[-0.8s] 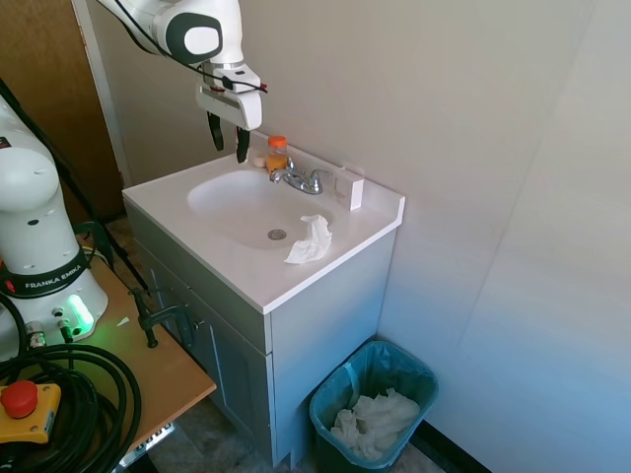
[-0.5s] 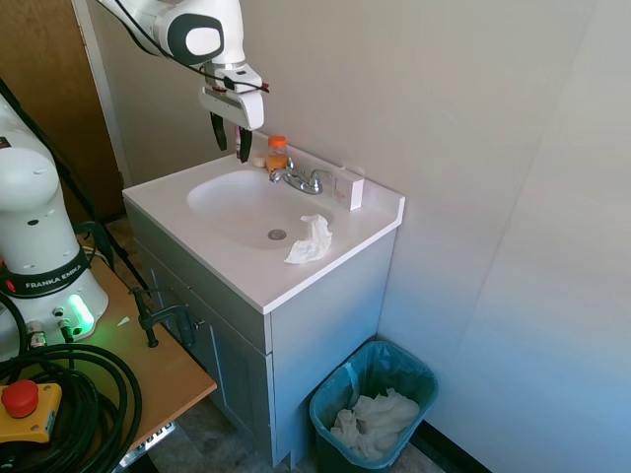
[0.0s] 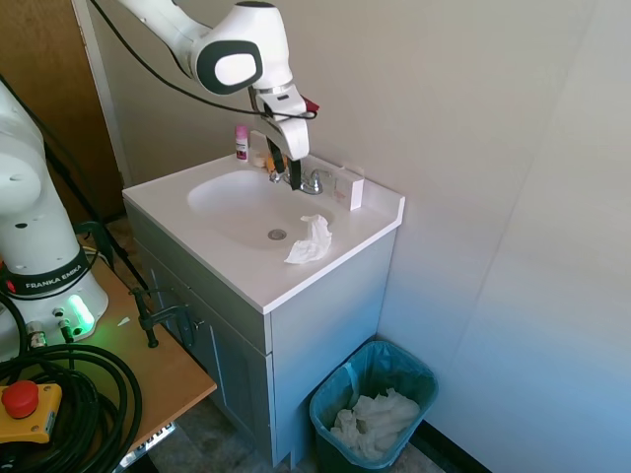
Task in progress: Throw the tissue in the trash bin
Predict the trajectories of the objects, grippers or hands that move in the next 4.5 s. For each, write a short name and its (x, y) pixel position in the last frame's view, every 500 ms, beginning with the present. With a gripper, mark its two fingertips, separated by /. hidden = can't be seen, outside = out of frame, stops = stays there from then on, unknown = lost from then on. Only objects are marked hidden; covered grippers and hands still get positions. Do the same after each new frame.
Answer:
crumpled white tissue: (311, 241) (311, 241) (310, 241) (309, 240) (318, 229) (351, 226) (390, 259) (398, 287) (392, 345) (380, 413)
white robot gripper with black fingers: (280, 172)/(296, 189) (294, 202)/(308, 220) (307, 227)/(318, 246) (311, 233)/(316, 243) (323, 227)/(325, 229) (354, 223)/(356, 226) (392, 259)/(394, 263) (400, 287)/(402, 291) (404, 272)/(408, 282) (405, 239)/(411, 256)

